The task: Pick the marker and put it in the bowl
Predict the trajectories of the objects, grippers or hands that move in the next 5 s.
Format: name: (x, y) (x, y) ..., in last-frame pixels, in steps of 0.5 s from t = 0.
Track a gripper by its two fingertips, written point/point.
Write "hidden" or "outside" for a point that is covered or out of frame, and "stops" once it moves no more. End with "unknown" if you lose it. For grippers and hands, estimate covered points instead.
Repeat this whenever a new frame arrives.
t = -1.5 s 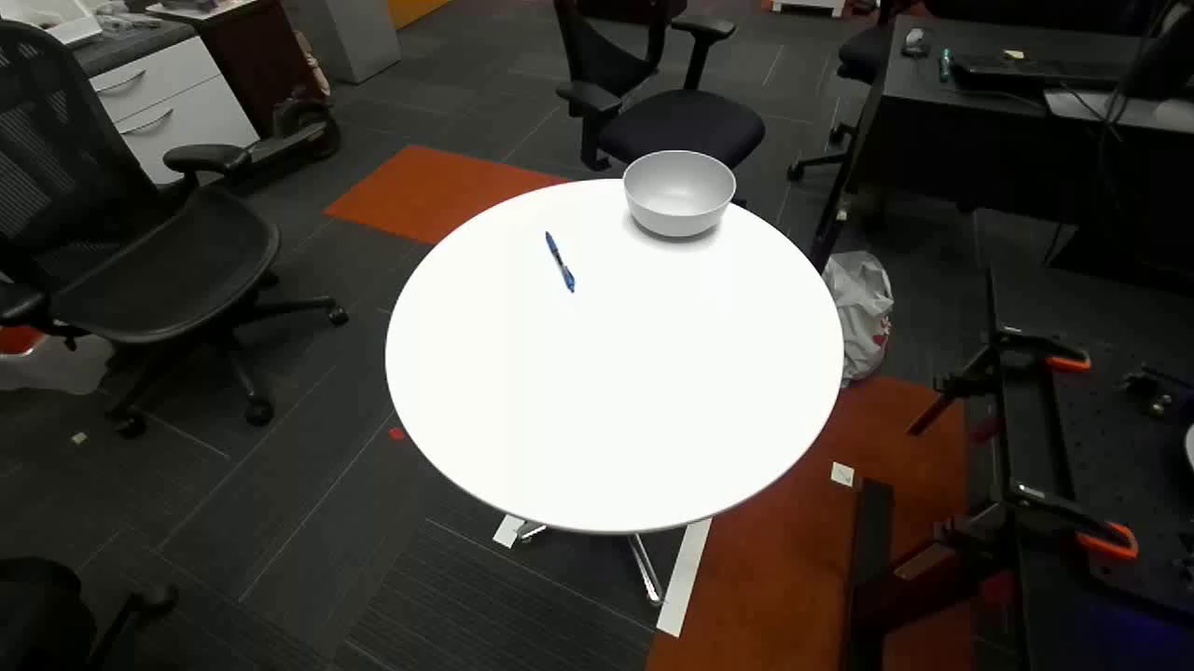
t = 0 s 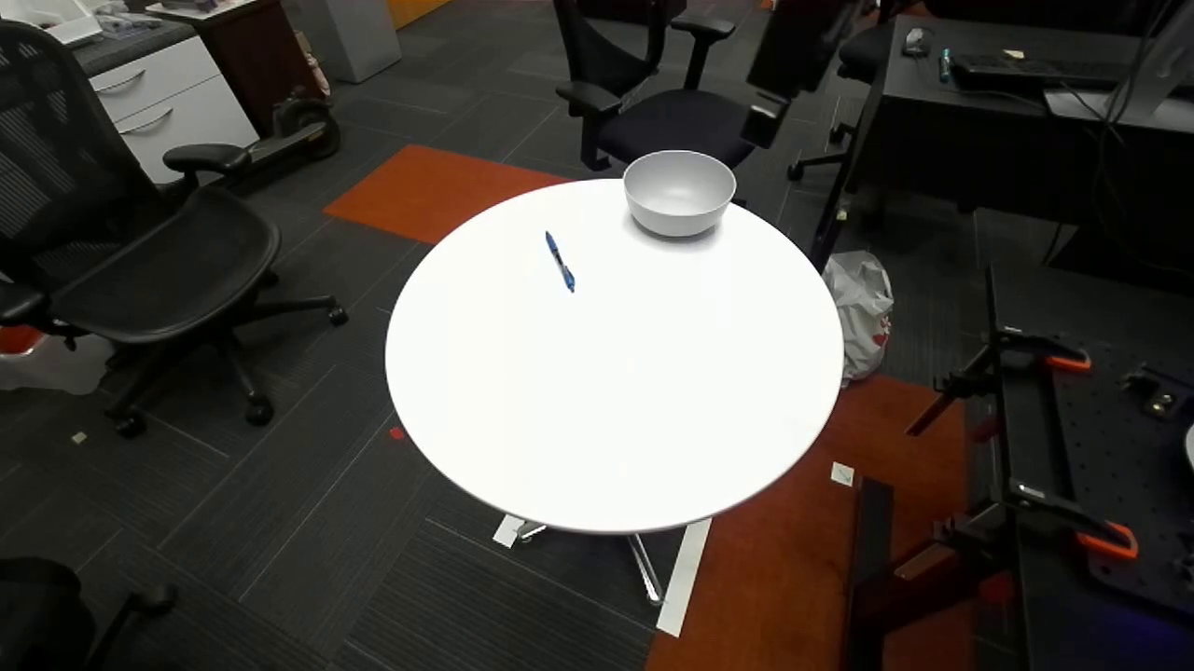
gripper: (803, 86)/(763, 138) (679, 88)/(619, 123) (614, 122)/(548, 146) (593, 173)/(528, 193) (592, 188)/(529, 206) (594, 199)/(533, 218) (591, 217)/(533, 233) (585, 231)/(529, 246) (584, 240)/(529, 256) (579, 249)/(541, 260) (560, 253)/(552, 255)

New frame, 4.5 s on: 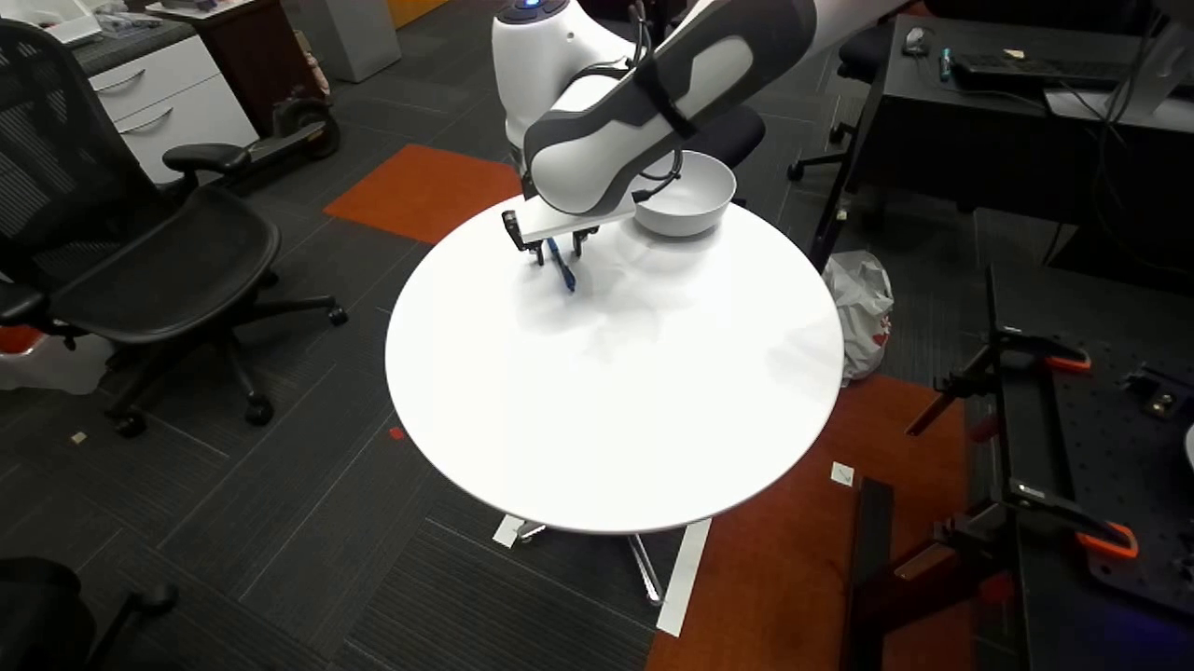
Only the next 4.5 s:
blue marker pen: (560, 261) (558, 261) (552, 230) (585, 192) (647, 162) (696, 138) (695, 140) (692, 146) (683, 170) (673, 193)
gripper: (577, 250)/(542, 259) (560, 253)/(553, 255) (548, 230)/(540, 232) (564, 160)/(556, 162) (640, 128)/(631, 129) (698, 126)/(690, 129) (703, 126)/(696, 129) (688, 137)/(682, 141) (695, 135)/(666, 151) (701, 127)/(657, 149)

